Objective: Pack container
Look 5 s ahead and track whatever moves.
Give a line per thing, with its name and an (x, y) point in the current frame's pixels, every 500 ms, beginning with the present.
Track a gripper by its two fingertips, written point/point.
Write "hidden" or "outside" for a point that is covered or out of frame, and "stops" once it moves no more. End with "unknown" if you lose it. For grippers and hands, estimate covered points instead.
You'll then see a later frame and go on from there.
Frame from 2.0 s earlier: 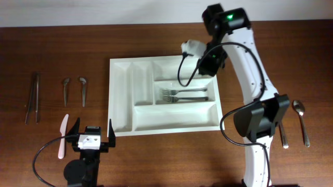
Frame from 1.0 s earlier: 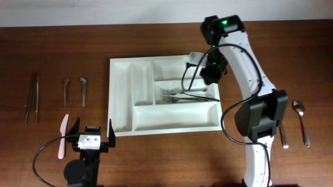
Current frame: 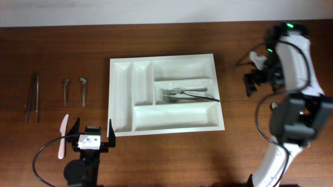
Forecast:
large metal spoon: (280, 124) (280, 124) (280, 124) (280, 124) (280, 124) (280, 124) (280, 124) (280, 124) (279, 124) (279, 124) (277, 114)
robot's right gripper: (249, 97)/(273, 93) (276, 104)/(302, 103) (284, 116)/(309, 117) (282, 123)/(306, 123) (276, 122)/(299, 120) (269, 120)/(292, 118) (268, 123)/(291, 120) (269, 123)/(287, 121) (275, 121)/(282, 121) (278, 121)/(279, 121) (279, 119)/(280, 119)

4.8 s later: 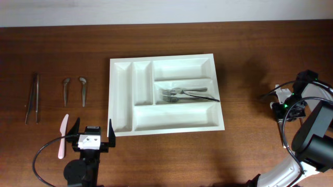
large metal spoon: (278, 124) (275, 100) (243, 79) (204, 64) (198, 63) (192, 63) (184, 70) (180, 77) stops
robot's right gripper: (278, 121)/(279, 121) (280, 101)/(280, 101) (235, 68)/(236, 68) (200, 61)/(200, 61) (195, 57)/(195, 57) (189, 61)/(189, 60) (186, 68)/(187, 67) (184, 73)/(194, 55) (229, 60)/(249, 41) (256, 68)/(283, 51) (327, 101)/outside

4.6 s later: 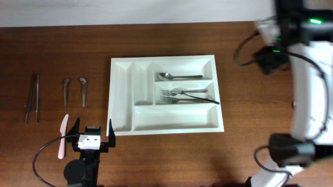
robot's right gripper: (274, 67)/(305, 53) (321, 108)/outside (311, 113)/outside (299, 116)/(322, 117) (292, 116)/(314, 117) (294, 119)/(316, 119) (293, 121)/(316, 121) stops

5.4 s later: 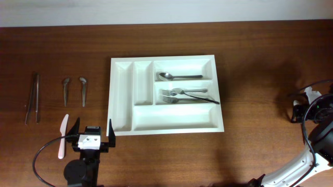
large metal spoon: (302, 122) (304, 121) (304, 119) (288, 107) (253, 86) (217, 65) (196, 57) (189, 60) (187, 67) (180, 76) (180, 76)
robot's right gripper: (293, 122)/(314, 122) (301, 122)/(306, 122) (302, 120)/(302, 120) (292, 109)/(293, 109) (262, 65)/(262, 65) (212, 52)/(212, 51) (192, 55)/(192, 55) (190, 62)/(190, 62) (189, 67)/(190, 65) (188, 70)/(191, 62) (202, 75)/(210, 61)

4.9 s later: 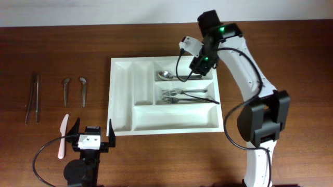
robot's right gripper: (196, 73)/(203, 59) (213, 86)/(223, 71) (200, 87)/(223, 81) (198, 97)/(223, 100) (199, 96)/(223, 101) (199, 99)/(223, 105) (199, 97)/(222, 103) (199, 99)/(222, 105) (198, 100)/(221, 105) (196, 100)/(219, 105) (195, 100)/(218, 105)

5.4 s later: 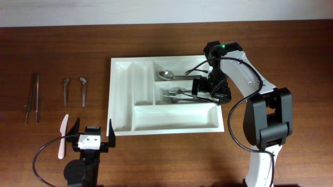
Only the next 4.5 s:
metal fork: (194, 96) (190, 96) (186, 95) stops
robot's left gripper: (79, 119)/(109, 120) (79, 119)/(109, 120) (79, 119)/(109, 120) (79, 119)/(109, 120) (79, 119)/(109, 120) (79, 119)/(109, 120) (79, 119)/(109, 120) (79, 119)/(109, 120) (79, 119)/(109, 120) (97, 119)/(124, 126)
robot's right gripper: (194, 99)/(217, 104) (192, 97)/(215, 102) (191, 95)/(213, 99) (214, 69)/(240, 74) (277, 56)/(307, 67) (324, 98)/outside outside outside stops

